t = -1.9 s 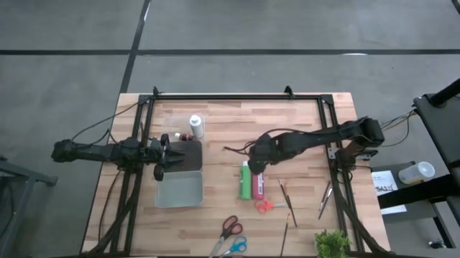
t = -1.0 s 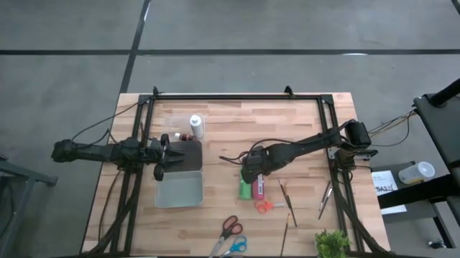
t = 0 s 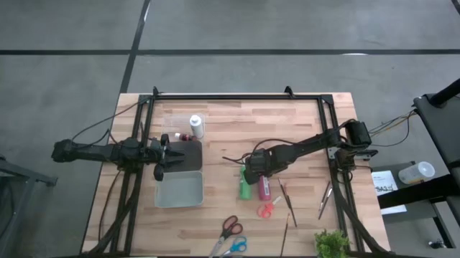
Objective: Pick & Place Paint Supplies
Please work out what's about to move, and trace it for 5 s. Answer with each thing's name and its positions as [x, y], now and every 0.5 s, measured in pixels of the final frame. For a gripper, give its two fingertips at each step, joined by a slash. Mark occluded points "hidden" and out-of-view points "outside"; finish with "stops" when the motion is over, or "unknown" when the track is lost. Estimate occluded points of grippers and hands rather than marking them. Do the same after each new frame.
pink paint bottle: [263, 182] [263, 182] [257, 169] [241, 145] [217, 130] [201, 124] [195, 126] [194, 127] [196, 128] stops
robot's right gripper: [255, 178]/[266, 173] [256, 177]/[263, 174] [250, 163]/[256, 158] [231, 141]/[236, 133] [210, 128]/[214, 120] [194, 123]/[196, 114] [187, 124]/[189, 116] [189, 127]/[191, 119] [189, 129]/[192, 118] stops

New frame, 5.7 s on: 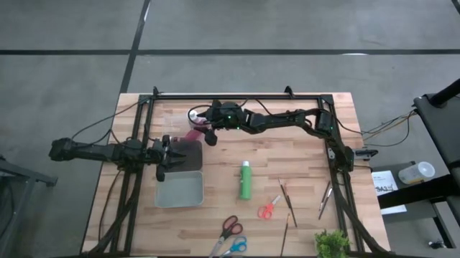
robot's right gripper: [194, 128]/[197, 117] [192, 125]/[195, 114] [197, 122]/[202, 112] [206, 116]/[211, 112] [203, 120]/[209, 116] [201, 121]/[207, 117] [198, 124]/[203, 118] [199, 123]/[204, 118] [201, 120]/[207, 116] [198, 121]/[204, 116] [197, 121]/[203, 116]

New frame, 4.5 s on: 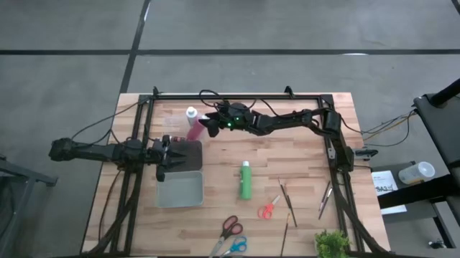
pink paint bottle: [197, 128] [193, 132] [188, 132] stops
robot's right gripper: [198, 121]/[204, 116] [197, 121]/[203, 116] [207, 130]/[212, 120] [232, 146]/[238, 137] [250, 158]/[260, 153] [247, 167]/[258, 164] [241, 172]/[251, 170] stops

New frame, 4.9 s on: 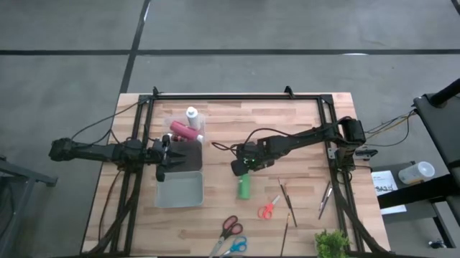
green paint bottle: [244, 181] [244, 181] [246, 181] [246, 182] [243, 172] [242, 163] [241, 158] stops
robot's right gripper: [241, 172]/[249, 170] [240, 173]/[251, 170] [240, 175]/[250, 171] [241, 174]/[249, 172] [237, 161]/[245, 157] [233, 151]/[241, 146] [232, 146]/[240, 139] [238, 156]/[245, 150] [236, 163]/[245, 155] stops

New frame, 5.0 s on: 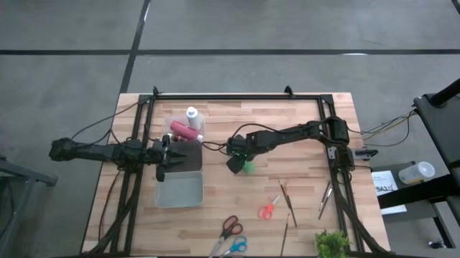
green paint bottle: [241, 158] [231, 139] [203, 120] [196, 117] [185, 119] [184, 126] [183, 133] [182, 136] stops
robot's right gripper: [237, 161]/[243, 155] [228, 143]/[233, 136] [203, 126]/[208, 118] [193, 124]/[196, 116] [188, 129]/[190, 121] [187, 133]/[189, 125] [188, 135]/[190, 124] [185, 135]/[187, 123] [182, 137]/[184, 125] [191, 139]/[194, 127] [229, 155]/[231, 142]

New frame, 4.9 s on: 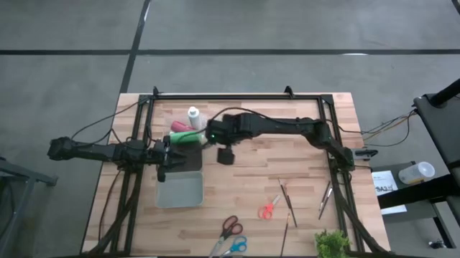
robot's right gripper: [222, 151]/[223, 138] [244, 164]/[246, 150] [258, 167]/[264, 155] [274, 170]/[282, 160] [279, 179]/[288, 170] [276, 181]/[286, 175] [276, 187]/[287, 182] [274, 187]/[286, 182] [275, 184]/[286, 180] [275, 184]/[283, 181] [278, 182]/[279, 182]

